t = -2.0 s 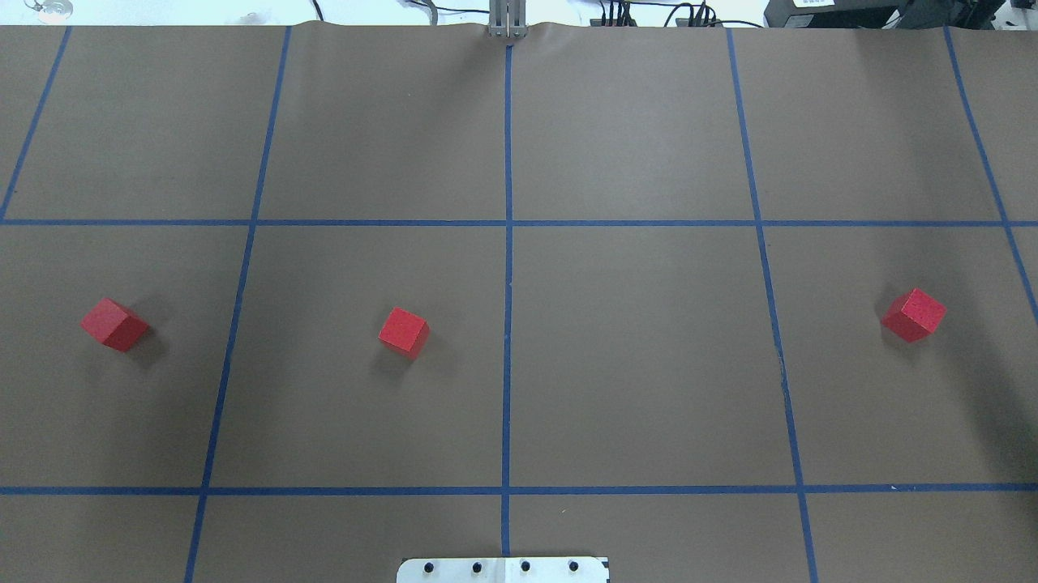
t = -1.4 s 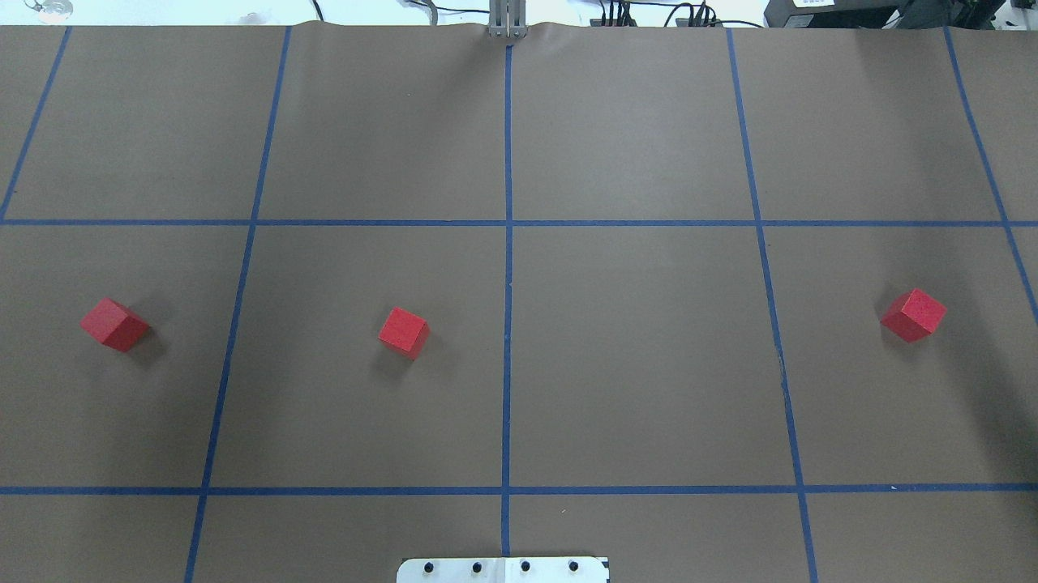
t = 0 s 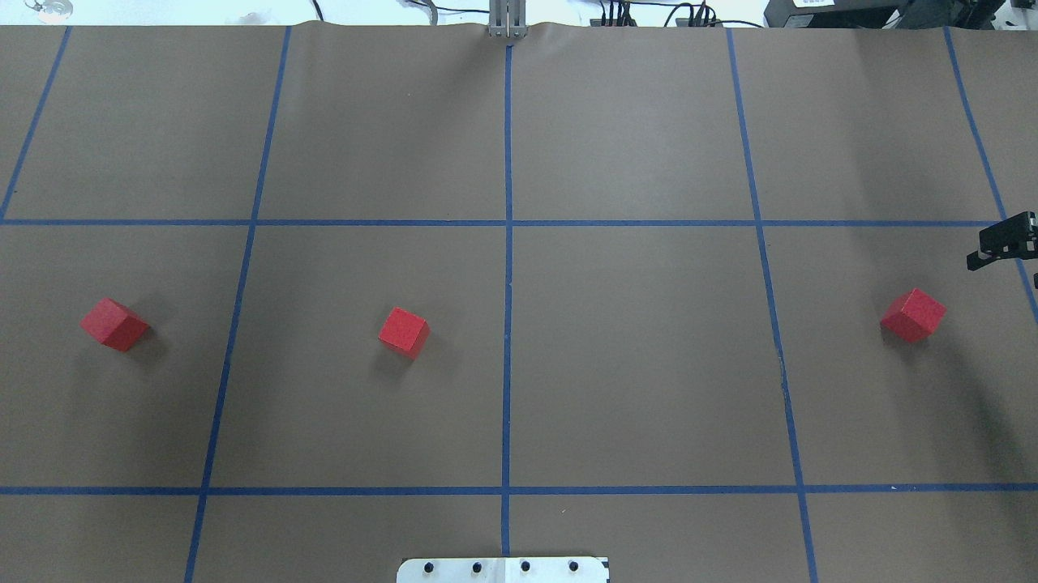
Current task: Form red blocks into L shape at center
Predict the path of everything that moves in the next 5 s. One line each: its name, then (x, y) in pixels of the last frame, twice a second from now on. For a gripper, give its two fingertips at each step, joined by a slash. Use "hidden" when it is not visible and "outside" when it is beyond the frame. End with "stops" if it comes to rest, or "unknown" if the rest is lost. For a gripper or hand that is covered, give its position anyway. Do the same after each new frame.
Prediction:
red cube: (913, 316) (913, 316) (913, 316) (913, 316) (913, 316) (913, 316) (913, 316) (913, 316) (907, 316) (829, 296) (751, 275)
robot's right gripper: (968, 268)/(1030, 286) (948, 281)/(1010, 304) (930, 287)/(992, 315) (924, 285)/(985, 316) (913, 294)/(972, 324) (891, 294)/(948, 325) (890, 294)/(946, 326) (890, 296)/(945, 327) (893, 299)/(942, 327) (886, 295)/(919, 313) (774, 262)/(805, 276)

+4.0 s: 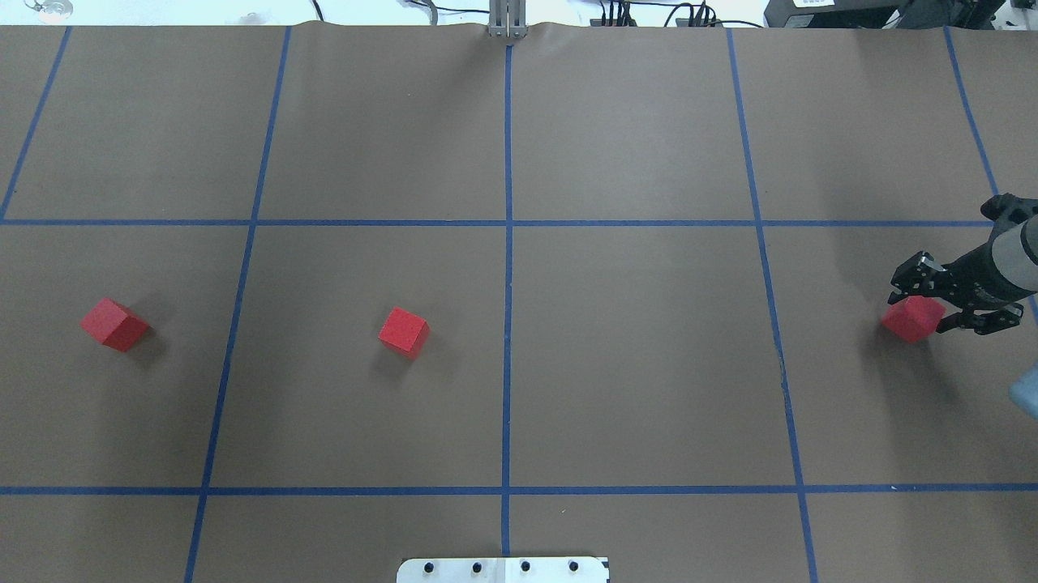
red cube: (913, 317) (835, 297) (757, 277) (650, 275) (550, 295) (511, 304) (512, 308) stops
robot's right gripper: (893, 299)/(942, 327) (891, 298)/(923, 316) (785, 263)/(816, 278) (629, 268)/(663, 279) (526, 291)/(562, 298) (494, 299)/(529, 304) (497, 306)/(532, 311) stops

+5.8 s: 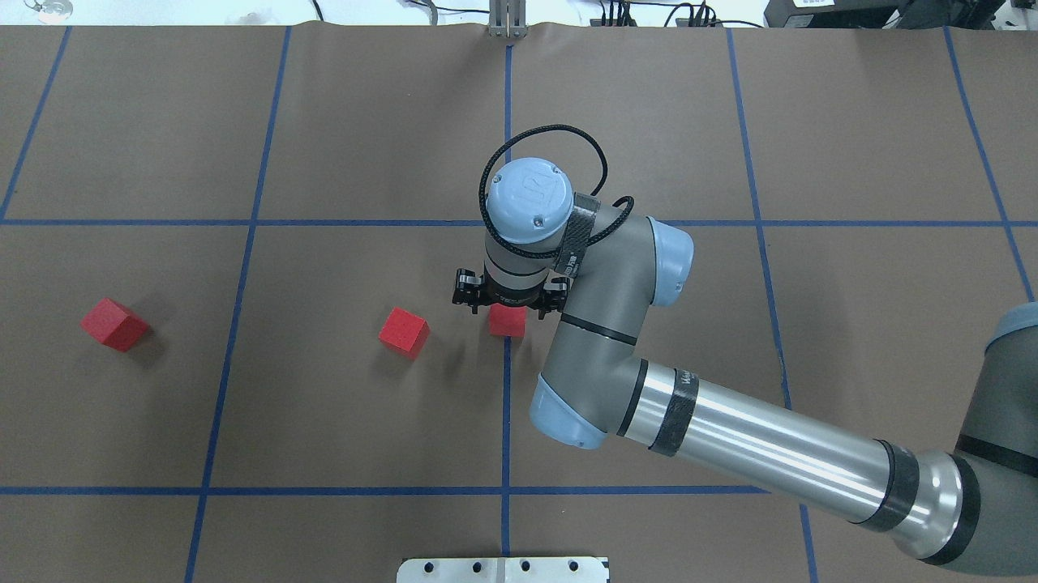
robot's left gripper: outside outside (31, 212)/(97, 211) (226, 281)/(290, 291) (324, 312)/(384, 326) (359, 325)/(417, 343) (363, 319)/(418, 344) (369, 322)/(422, 346) (384, 318)/(435, 342) (386, 318)/(433, 340) (394, 320)/(425, 334)
robot's right gripper: (481, 310)/(539, 314) (497, 292)/(561, 297) (617, 252)/(683, 257) (701, 241)/(766, 242) (723, 243)/(787, 243) stops

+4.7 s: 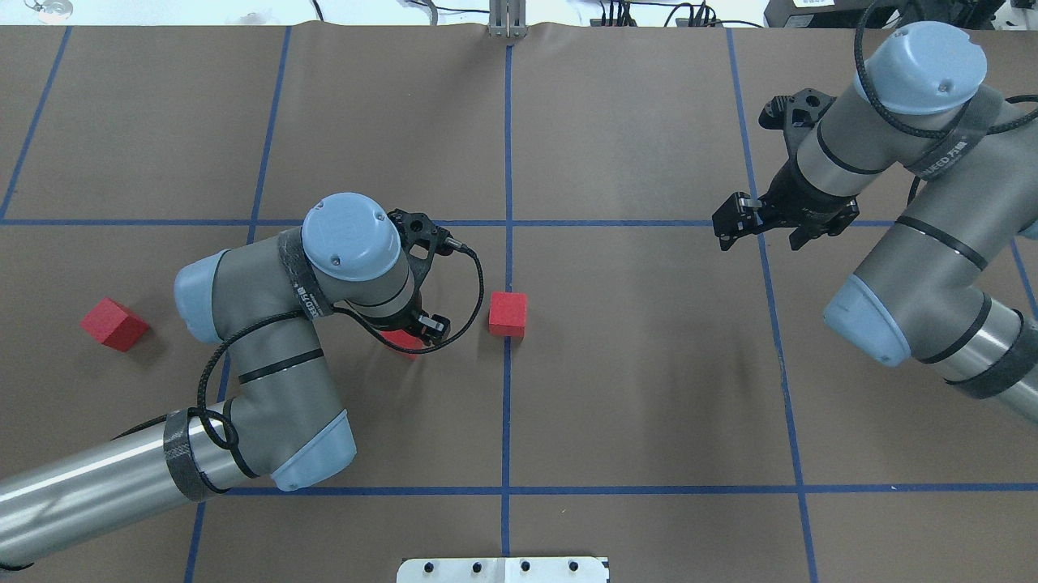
red cube: (404, 332) (404, 318) (425, 296) (459, 278) (490, 272) (518, 270) (516, 272) (514, 272) stops
robot's left gripper: (387, 319)/(431, 339) (393, 312)/(425, 326) (403, 282)/(436, 294) (451, 257)/(484, 267) (485, 246)/(519, 251) (504, 262)/(538, 265) (502, 263)/(536, 267) (499, 264)/(533, 267) (495, 266)/(529, 269) stops
robot's right gripper: (725, 246)/(789, 245) (726, 246)/(790, 245) (727, 244)/(791, 243) (743, 239)/(808, 240) stops

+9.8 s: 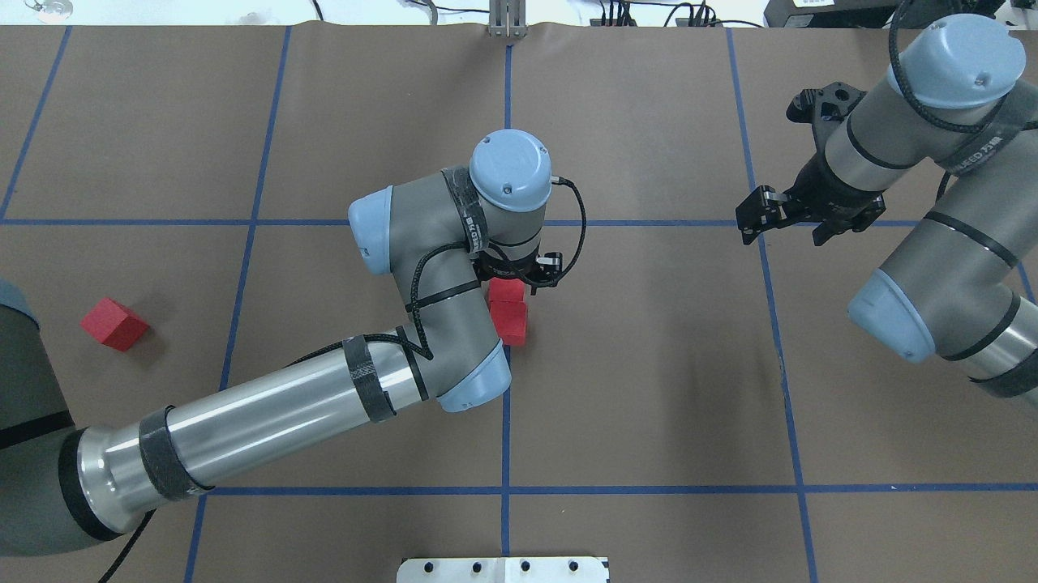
robot's left gripper: (486, 287)/(529, 290) (485, 280)/(544, 285) (425, 285)/(488, 290) (251, 268)/(313, 284) (113, 257)/(166, 284) (79, 278)/(130, 307) (90, 279)/(140, 303) (98, 286)/(147, 311) (106, 299)/(153, 324) (109, 299)/(151, 326) (117, 305)/(144, 324)

